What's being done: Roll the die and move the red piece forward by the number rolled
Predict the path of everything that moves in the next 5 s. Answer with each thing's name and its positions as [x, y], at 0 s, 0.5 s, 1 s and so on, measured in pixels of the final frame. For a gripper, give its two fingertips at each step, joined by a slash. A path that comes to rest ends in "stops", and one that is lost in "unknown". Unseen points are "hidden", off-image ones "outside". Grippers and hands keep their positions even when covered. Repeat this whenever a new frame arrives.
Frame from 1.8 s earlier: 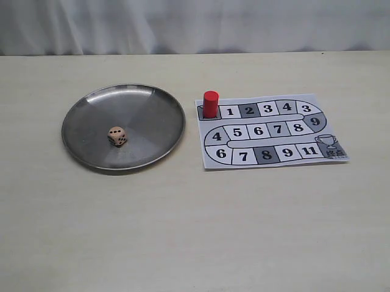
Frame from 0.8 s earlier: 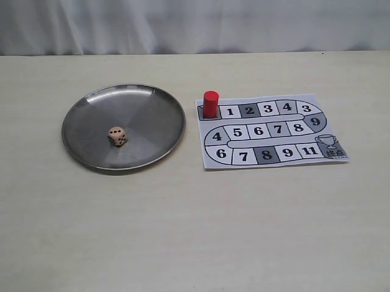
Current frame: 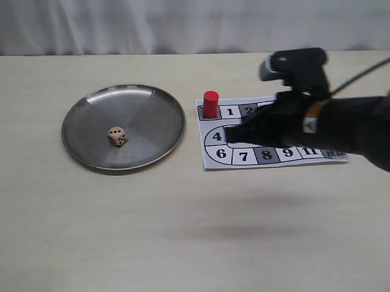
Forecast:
wooden die: [117, 136] [118, 137] hidden hidden [243, 54] [259, 98] [291, 129] [319, 148] [319, 148] hidden hidden
robot's right gripper: [248, 126]/[253, 125] [116, 126]/[150, 114] [99, 143]/[124, 131] [124, 118]/[140, 107] [210, 44]/[230, 35] [259, 113]/[275, 106] [232, 87]/[272, 78] [291, 5]/[294, 5] [352, 69]/[355, 69] [324, 152]/[327, 152] [322, 168]/[325, 167]

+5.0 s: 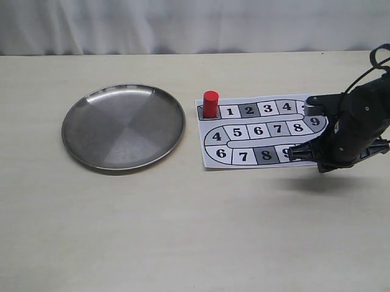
red cylinder game piece: [210, 104] [210, 104] [210, 104] [210, 104] [213, 99] [219, 86] [233, 62] [232, 103] [236, 82] [248, 88] [254, 103]
robot's right gripper: [322, 168]/[325, 167] [291, 114]/[294, 113] [218, 70]/[251, 64] [202, 99]/[234, 94] [204, 99]/[221, 97] [208, 69]/[226, 66] [226, 59]/[244, 56] [223, 102]/[240, 98] [226, 97]/[244, 94] [249, 59]/[268, 56] [245, 101]/[262, 98]

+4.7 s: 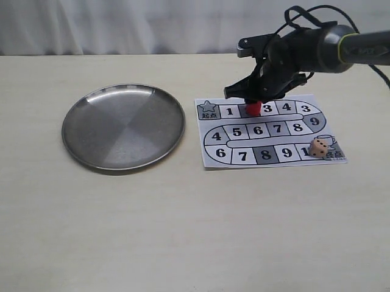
red cylinder game piece: [254, 103] [254, 103] [265, 38] [270, 82] [267, 100] [273, 100] [279, 101] [271, 100] stops
robot's right gripper: [246, 101]/[263, 98] [245, 100]/[263, 98] [256, 33]/[277, 31] [262, 73]/[281, 71] [258, 98]/[276, 96] [265, 98]/[283, 97] [269, 97]/[287, 98] [263, 96]/[281, 97] [266, 71]/[292, 74] outside/[371, 0] [365, 138]/[369, 137]

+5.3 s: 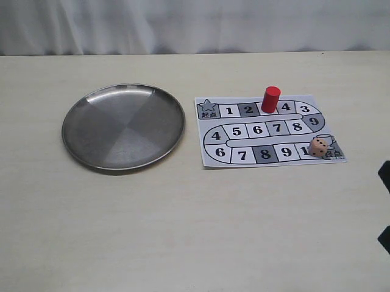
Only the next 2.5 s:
robot's right gripper: [386, 168]/[389, 168] outside outside outside outside outside

